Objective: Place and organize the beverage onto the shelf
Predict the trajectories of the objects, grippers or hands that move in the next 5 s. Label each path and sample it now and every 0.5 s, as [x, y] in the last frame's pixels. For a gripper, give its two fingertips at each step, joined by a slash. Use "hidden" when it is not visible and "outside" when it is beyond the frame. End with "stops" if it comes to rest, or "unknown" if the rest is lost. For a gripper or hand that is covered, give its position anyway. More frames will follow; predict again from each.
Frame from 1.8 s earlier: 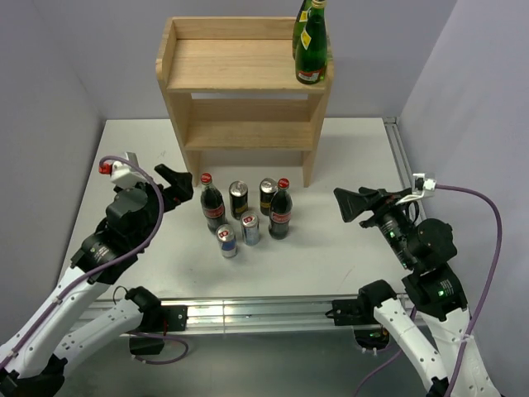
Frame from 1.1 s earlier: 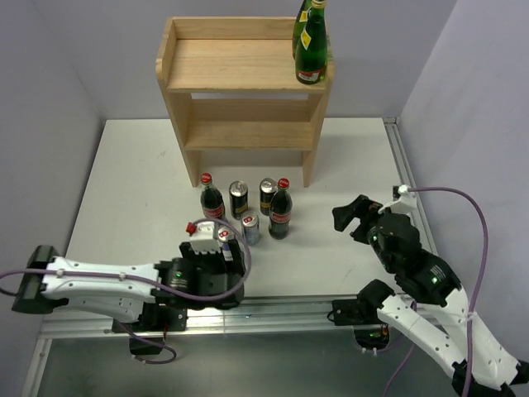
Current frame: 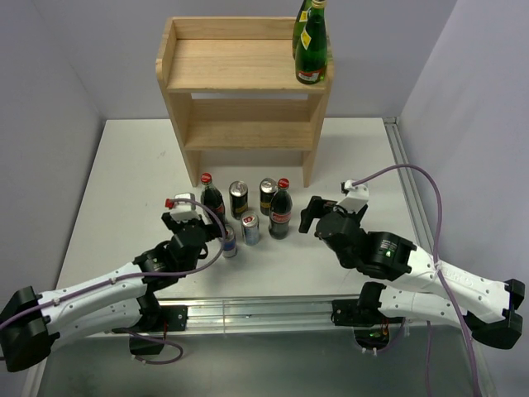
Coca-Cola glass bottle: [212, 206] [213, 205] [212, 203] [209, 200] [208, 195] [206, 192] [203, 193] [203, 191] [204, 164] [199, 122] [189, 83]
robot's left gripper: [192, 216]/[220, 212] [199, 207]/[227, 205] [200, 204]/[227, 202] [194, 205]/[222, 201] [194, 207]/[221, 202] [196, 204]/[222, 199] [197, 204]/[215, 198] [200, 210]/[219, 207] [190, 197]/[211, 195] [186, 111]/[214, 109] [192, 55]/[221, 56]

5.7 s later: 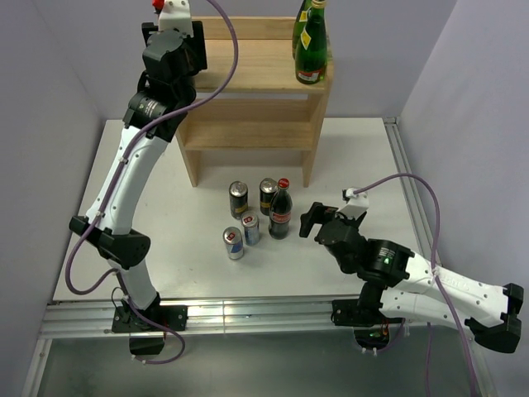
robot's left gripper: [163, 42]/[191, 41] [160, 40]/[186, 36] [160, 41]/[185, 36] [161, 42]/[188, 38] [161, 41]/[191, 38] [162, 45]/[200, 41] [167, 91]/[204, 88] [169, 124]/[205, 121] [172, 138]/[207, 135] [172, 140]/[208, 137] [173, 142]/[208, 139]
robot's right gripper: [303, 215]/[332, 219] [301, 217]/[330, 220] [302, 216]/[331, 220] [303, 215]/[332, 220] [304, 215]/[333, 220] [304, 215]/[333, 220] [279, 218]/[307, 215] [275, 222]/[303, 221] [267, 219]/[295, 219] [265, 216]/[292, 216] [269, 210]/[294, 212]

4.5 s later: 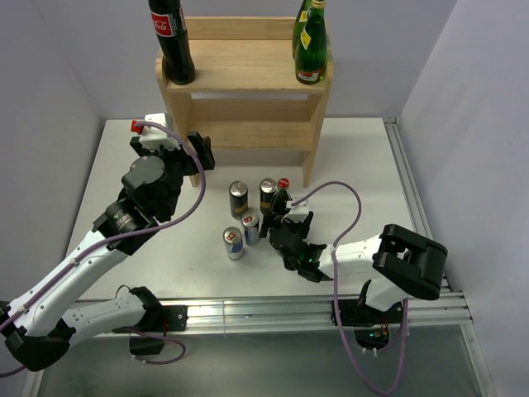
Coca-Cola glass bottle: [280, 212] [283, 208] [286, 205] [290, 200] [262, 151] [234, 102] [220, 66] [233, 47] [249, 31] [257, 27] [251, 35]
robot's left gripper: [172, 140]/[208, 137] [173, 142]/[208, 139] [172, 143]/[208, 139] [170, 143]/[206, 139] [166, 143]/[202, 138] [152, 145]/[188, 138] [154, 151]/[189, 145] [158, 152]/[193, 146] [164, 154]/[199, 149] [172, 156]/[206, 151] [176, 157]/[210, 153]
robot's right gripper: [265, 216]/[292, 216] [269, 210]/[294, 212] [276, 207]/[295, 210] [277, 217]/[299, 216] [273, 197]/[297, 194] [232, 119]/[263, 113] [215, 99]/[244, 89] [218, 75]/[248, 66] [236, 46]/[267, 41] [237, 39]/[266, 37] [234, 45]/[262, 43]

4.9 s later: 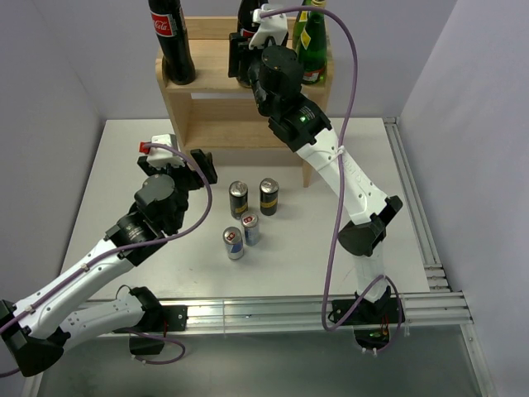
robot's right gripper: [233, 45]/[262, 43] [234, 45]/[262, 43] [233, 44]/[261, 43] [232, 43]/[260, 42] [231, 33]/[261, 34] [233, 32]/[262, 33] [232, 30]/[263, 31] [229, 34]/[260, 35] stops

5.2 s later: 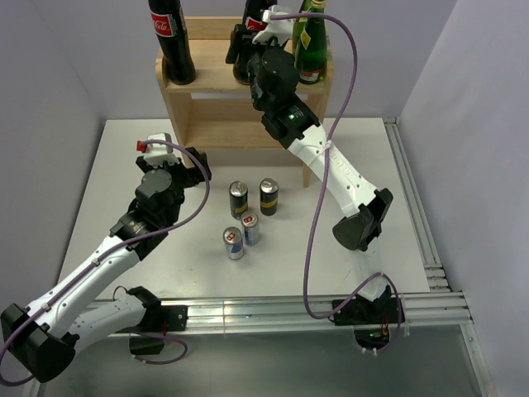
Coca-Cola glass bottle: [253, 36] [253, 36] [244, 36] [242, 36] [241, 36] [241, 36] [240, 36] [237, 36] [231, 35] [225, 35] [220, 36]
robot's right gripper: [231, 34]/[258, 36] [231, 34]/[257, 37] [225, 45]/[253, 46] [224, 46]/[253, 47] [219, 55]/[253, 55] [218, 55]/[252, 55] [216, 55]/[251, 55] [213, 54]/[247, 54] [206, 54]/[240, 53] [198, 54]/[232, 52] [195, 54]/[230, 52]

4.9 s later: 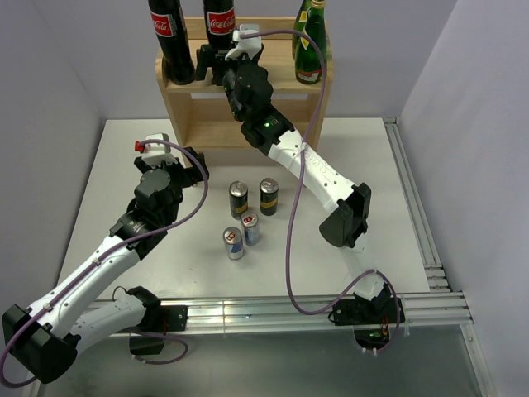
blue and silver Red Bull can: [234, 243] [234, 243] [234, 243] [234, 243] [234, 243] [234, 243] [234, 243] [234, 243] [234, 242] [230, 239] [219, 232]
robot's left gripper: [170, 160]/[201, 154] [170, 160]/[201, 154] [170, 159]/[201, 153] [170, 160]/[201, 154] [171, 160]/[201, 154] [180, 168]/[209, 162] [201, 211]/[227, 210] [223, 241]/[246, 246] [221, 242]/[247, 245] [225, 236]/[243, 236] [220, 217]/[237, 216]
robot's right gripper: [195, 54]/[230, 52] [196, 58]/[230, 55] [198, 63]/[233, 60] [203, 74]/[238, 71] [213, 84]/[247, 82] [235, 146]/[267, 142] [278, 175]/[308, 176] [289, 185]/[319, 188] [297, 188]/[327, 191] [299, 193]/[328, 197] [297, 194]/[326, 197]

